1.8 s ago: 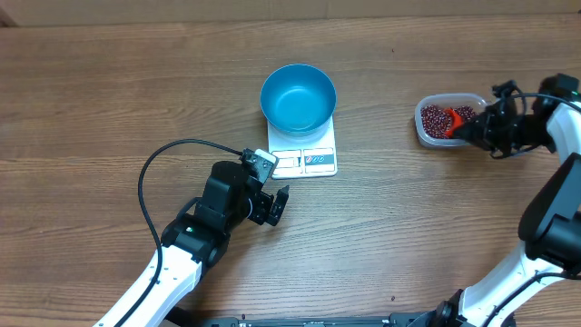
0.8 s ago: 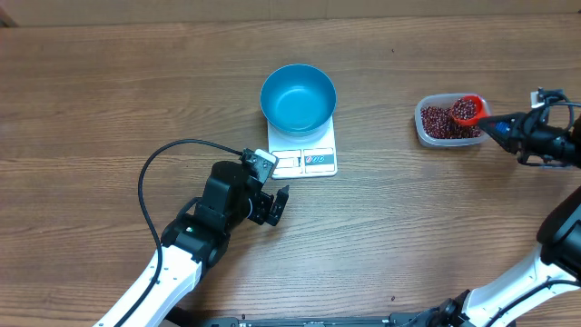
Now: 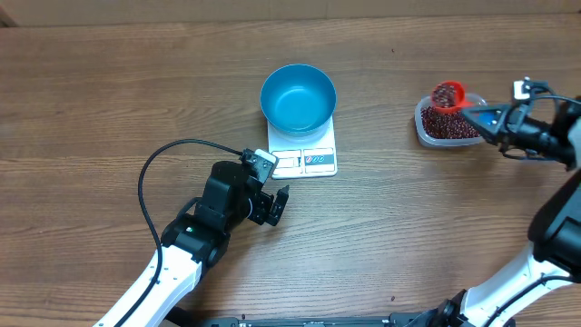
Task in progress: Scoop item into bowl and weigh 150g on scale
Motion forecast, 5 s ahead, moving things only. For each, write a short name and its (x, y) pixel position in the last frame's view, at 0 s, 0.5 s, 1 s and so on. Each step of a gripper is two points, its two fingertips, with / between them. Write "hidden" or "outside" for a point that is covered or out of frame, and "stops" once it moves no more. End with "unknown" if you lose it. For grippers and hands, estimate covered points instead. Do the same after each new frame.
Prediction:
orange measuring scoop: (452, 98) (386, 91) (322, 83) (309, 91) (301, 87) hidden hidden (409, 45) (487, 85) (478, 115) (467, 120)
robot's right gripper: (459, 113)/(459, 113) (395, 105)/(395, 105) (334, 92)/(334, 92) (316, 97)/(316, 97) (309, 97)/(309, 97) (310, 99)/(310, 99) (314, 94)/(314, 94) (424, 63)/(424, 63) (488, 107)/(488, 107) (482, 128)/(482, 128) (472, 135)/(472, 135)

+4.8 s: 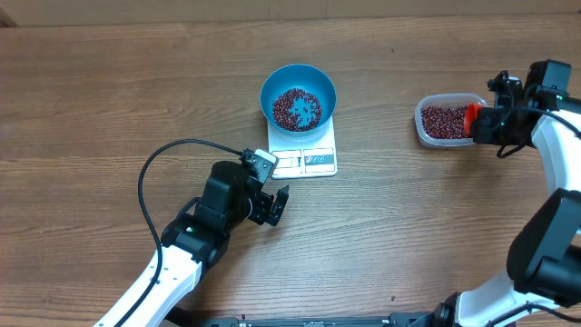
orange measuring scoop: (474, 121) (458, 118) (450, 120) (444, 120) (444, 120) (456, 118) (463, 112) (445, 106) (377, 91) (323, 79) (310, 75)
robot's right gripper: (477, 132)/(477, 132) (457, 134)/(457, 134) (447, 138)/(447, 138) (440, 138)/(440, 138) (435, 136)/(435, 136) (454, 135)/(454, 135) (466, 132)/(466, 132) (448, 124)/(448, 124) (383, 109)/(383, 109) (322, 99)/(322, 99) (314, 95)/(314, 95)

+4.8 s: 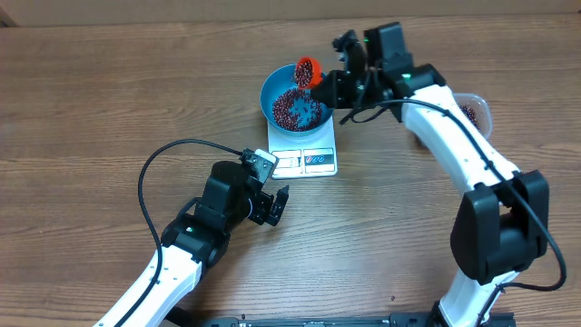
orange measuring scoop: (310, 75) hidden hidden hidden (429, 72) (470, 99) (470, 105) (462, 109) (455, 113) (447, 116) (439, 119)
robot's right gripper: (315, 93)/(315, 93) (318, 95)/(318, 95) (318, 95)/(318, 95) (339, 87)/(339, 87) (449, 90)/(449, 90) (470, 120)/(470, 120) (470, 132)/(470, 132) (462, 135)/(462, 135) (454, 138)/(454, 138) (443, 140)/(443, 140) (428, 141)/(428, 141)

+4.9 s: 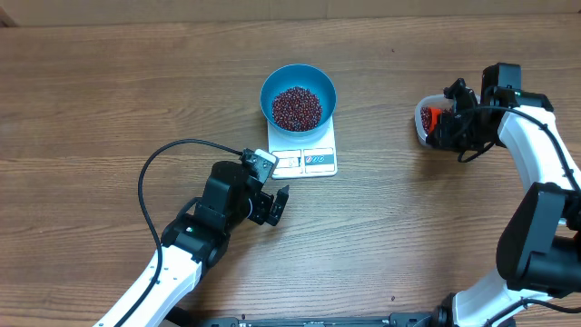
orange measuring scoop: (437, 120) (446, 118) (456, 116) (454, 109) (409, 91) (338, 83) (305, 87) (306, 79) hidden (430, 58) (450, 82)
robot's right gripper: (429, 141)/(429, 141) (441, 139)/(441, 139) (452, 132)/(452, 132) (462, 127)/(462, 127) (417, 112)/(417, 112) (333, 100)/(333, 100) (312, 111)/(312, 111) (317, 99)/(317, 99) (328, 96)/(328, 96) (375, 80)/(375, 80) (480, 107)/(480, 107)

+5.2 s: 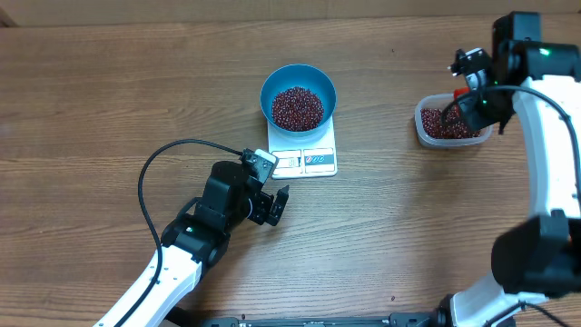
orange measuring scoop: (463, 98) (449, 116) (439, 114) (435, 118) (443, 117) (454, 114) (453, 106) (420, 93) (350, 82) (315, 85) (311, 74)
robot's right gripper: (473, 118)/(473, 118) (463, 126)/(463, 126) (447, 132)/(447, 132) (435, 135)/(435, 135) (451, 129)/(451, 129) (464, 127)/(464, 127) (461, 119)/(461, 119) (434, 106)/(434, 106) (360, 97)/(360, 97) (324, 96)/(324, 96) (321, 92)/(321, 92)

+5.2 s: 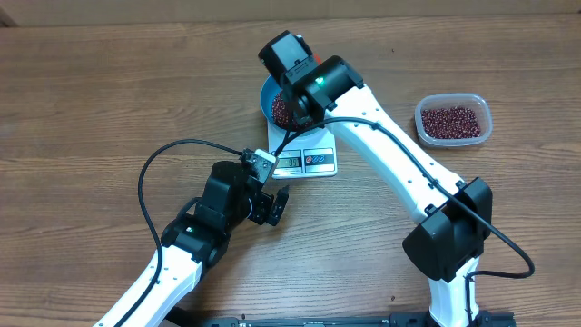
orange measuring scoop: (310, 69) hidden (466, 52) hidden hidden (471, 107) (461, 110) (442, 113) (439, 118) (444, 120) (460, 116)
robot's right gripper: (321, 91)/(321, 91) (330, 93)/(330, 93) (469, 83)/(469, 83) (500, 109)/(500, 109) (484, 125)/(484, 125) (477, 127)/(477, 127) (469, 136)/(469, 136) (443, 138)/(443, 138) (437, 139)/(437, 139) (438, 137)/(438, 137) (462, 133)/(462, 133)

